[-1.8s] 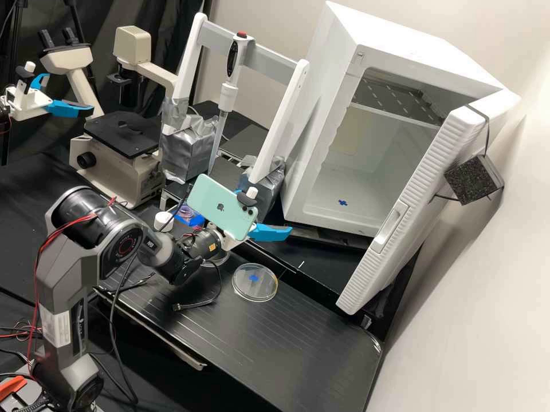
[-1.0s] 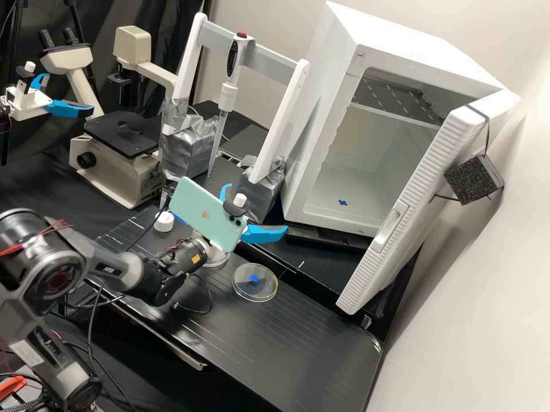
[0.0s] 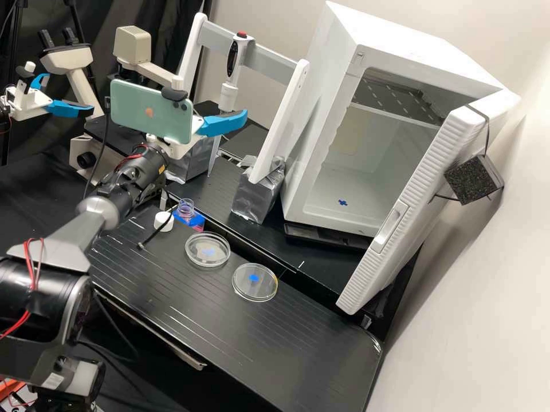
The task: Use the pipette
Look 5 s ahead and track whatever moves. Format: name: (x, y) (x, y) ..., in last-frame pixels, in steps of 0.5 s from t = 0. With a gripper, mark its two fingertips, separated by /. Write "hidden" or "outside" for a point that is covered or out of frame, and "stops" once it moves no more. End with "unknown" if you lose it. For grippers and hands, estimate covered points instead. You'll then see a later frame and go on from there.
white pipette with red button: (228, 96) (228, 96) (228, 96) (228, 96) (228, 96) (228, 96) (231, 97) (230, 97) (227, 96) (223, 94) (227, 82)
robot's right gripper: (243, 114)/(178, 91) (247, 98)/(186, 81) (241, 95)/(229, 91) (245, 94)/(233, 90) (244, 93)/(232, 90) (245, 92)/(233, 89) (245, 93)/(233, 90) (242, 94)/(229, 90) (236, 93)/(224, 88) (234, 91)/(222, 86) (238, 84)/(226, 79)

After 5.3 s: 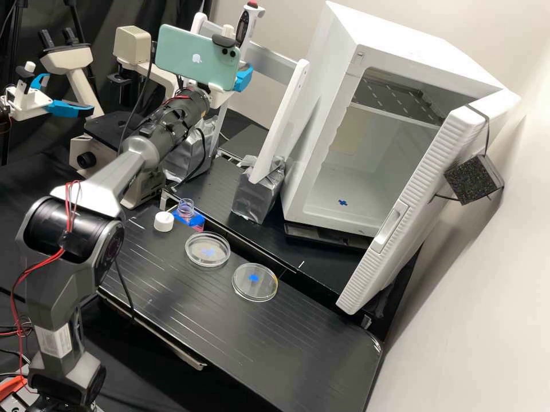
white pipette with red button: (234, 73) (237, 79) (227, 93) (216, 109) (214, 121) (212, 133) (199, 149) (188, 164) (191, 162) (190, 142) (192, 133)
robot's right gripper: (248, 67)/(234, 61) (251, 81)/(238, 74) (237, 87)/(223, 79) (229, 117)/(216, 110) (225, 122)/(212, 114) (223, 134)/(212, 127) (216, 152)/(205, 144) (196, 164)/(184, 158) (201, 166)/(190, 160) (202, 137)/(189, 130) (192, 127)/(177, 123)

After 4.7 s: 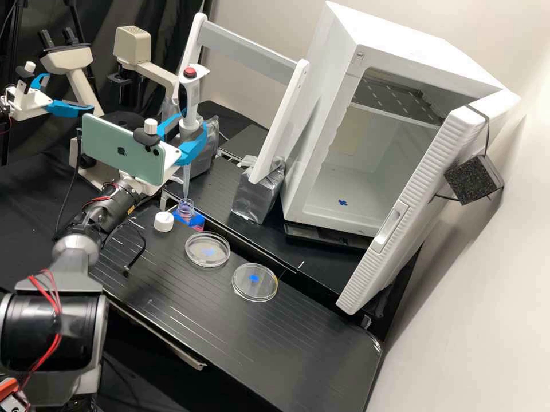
white pipette with red button: (189, 131) (193, 134) (205, 143) (205, 142) (205, 140) (205, 138) (221, 101) (225, 79) (229, 73) (228, 82) (225, 93)
robot's right gripper: (200, 128)/(187, 122) (206, 131)/(191, 127) (219, 142)/(204, 138) (232, 148)/(217, 144) (224, 144)/(209, 140) (219, 135)/(204, 131) (234, 98)/(220, 94) (243, 80)/(230, 76) (242, 75)/(228, 71) (241, 87)/(228, 83) (262, 100)/(200, 81)

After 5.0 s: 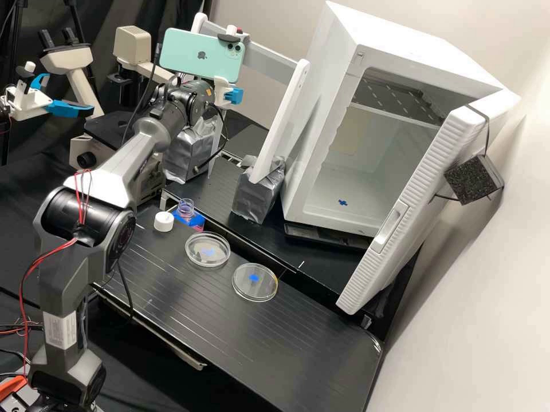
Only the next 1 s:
robot's right gripper: (262, 100)/(200, 81) (255, 103)/(192, 85) (257, 120)/(187, 94)

